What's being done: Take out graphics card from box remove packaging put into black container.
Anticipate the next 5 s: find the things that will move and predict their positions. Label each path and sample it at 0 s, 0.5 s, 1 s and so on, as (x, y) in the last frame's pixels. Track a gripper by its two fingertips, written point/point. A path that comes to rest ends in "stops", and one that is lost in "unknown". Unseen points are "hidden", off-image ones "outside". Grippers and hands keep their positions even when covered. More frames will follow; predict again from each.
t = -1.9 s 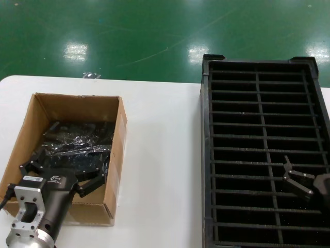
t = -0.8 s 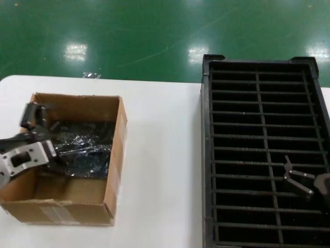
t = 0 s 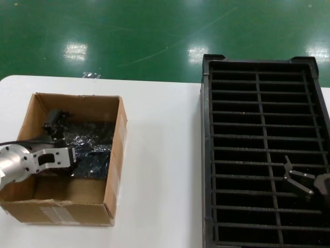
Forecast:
gray antistatic bag: (75, 144) (75, 143) (75, 141) (74, 135) (69, 122) (73, 109) (118, 124) (133, 134) stops
graphics card: (70, 145) (70, 144) (71, 142) (69, 137) (62, 122) (63, 110) (106, 125) (120, 133) stops
robot's left gripper: (72, 116)/(78, 159) (75, 121)/(80, 155) (77, 130)/(79, 149) (75, 133)/(76, 140) (69, 115)/(70, 117) (68, 97)/(68, 100) (110, 114)/(111, 117) (128, 123)/(128, 126) stops
robot's right gripper: (286, 159)/outside (286, 159)/outside (286, 159)/outside (286, 159)/outside (286, 159)/outside (286, 159)/outside (286, 159)/outside (286, 156)/outside (269, 132)/(323, 126) (222, 121)/(262, 110) (204, 126)/(228, 115)

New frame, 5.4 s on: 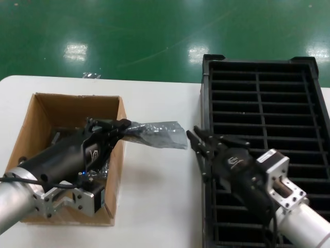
robot's right gripper: (188, 136)/(197, 130) (173, 146)/(176, 144) (168, 139)/(170, 137) (154, 144)/(155, 142) (164, 134)/(166, 132) (165, 131)/(166, 129) (155, 142)/(157, 140) (155, 142)/(157, 140) (155, 142)/(157, 140) (152, 147)/(155, 145) (147, 148)/(154, 140)

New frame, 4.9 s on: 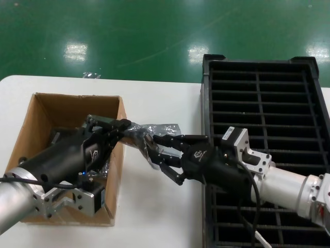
gray antistatic bag: (131, 137) (125, 135) (125, 134) (130, 136) (130, 136) (129, 136) (125, 135) (121, 133) (121, 134) (122, 134) (124, 135)
graphics card: (121, 134) (117, 132) (117, 133) (120, 136) (120, 136) (118, 136) (116, 133) (114, 131) (116, 132) (117, 132) (120, 134)
robot's right gripper: (149, 148)/(154, 142) (143, 144)/(151, 136) (146, 139)/(149, 135) (151, 144)/(153, 142) (151, 140)/(153, 138) (146, 145)/(151, 137) (142, 139)/(149, 132) (143, 136)/(146, 132) (153, 139)/(156, 136) (155, 143)/(156, 141) (154, 145)/(156, 141)

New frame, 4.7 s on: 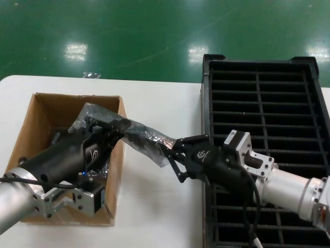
gray antistatic bag: (122, 134) (125, 136) (126, 136) (123, 134) (123, 131) (123, 129) (125, 126) (126, 124) stops
graphics card: (118, 132) (121, 135) (120, 136) (119, 132) (123, 127) (135, 124) (179, 127) (223, 130) (251, 133) (255, 134) (260, 166)
robot's right gripper: (154, 144)/(156, 142) (154, 146)/(158, 140) (145, 151)/(160, 133) (143, 145)/(161, 127) (147, 136)/(157, 126) (156, 128)/(161, 123) (172, 142)/(176, 137) (228, 151)/(233, 144) (293, 143)/(299, 137) (294, 143)/(299, 136) (286, 174)/(289, 166)

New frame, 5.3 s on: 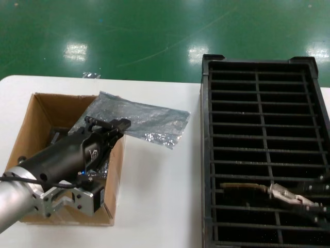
graphics card: (263, 197) (265, 200) (267, 203) (269, 206) (271, 209) (272, 211) (273, 214) (268, 214) (258, 212) (251, 210) (242, 207)
robot's right gripper: (288, 202)/(289, 193) (285, 224)/(285, 215) (279, 211)/(278, 203) (284, 209)/(283, 201) (283, 210)/(282, 202) (285, 219)/(283, 210) (284, 219)/(282, 211) (280, 217)/(278, 209) (268, 213)/(266, 205) (263, 216)/(261, 205) (262, 222)/(255, 193)

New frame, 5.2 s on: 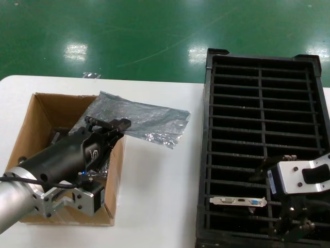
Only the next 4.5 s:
gray antistatic bag: (128, 122) (128, 122) (163, 125) (168, 141) (173, 158) (166, 173) (163, 178) stops
robot's left gripper: (128, 123)/(128, 126) (128, 123)/(128, 126) (152, 126)/(153, 129) (174, 153)/(176, 155) (161, 163)/(165, 164) (150, 145)/(163, 151) (97, 81)/(116, 113) (102, 82)/(130, 127) (109, 90)/(148, 136) (100, 100)/(148, 137)
robot's right gripper: (262, 224)/(255, 190) (275, 217)/(270, 161) (278, 220)/(273, 155) (278, 221)/(273, 155) (278, 221)/(273, 155) (278, 221)/(273, 155) (278, 221)/(273, 155) (237, 212)/(240, 146) (198, 186)/(217, 123) (195, 152)/(231, 100)

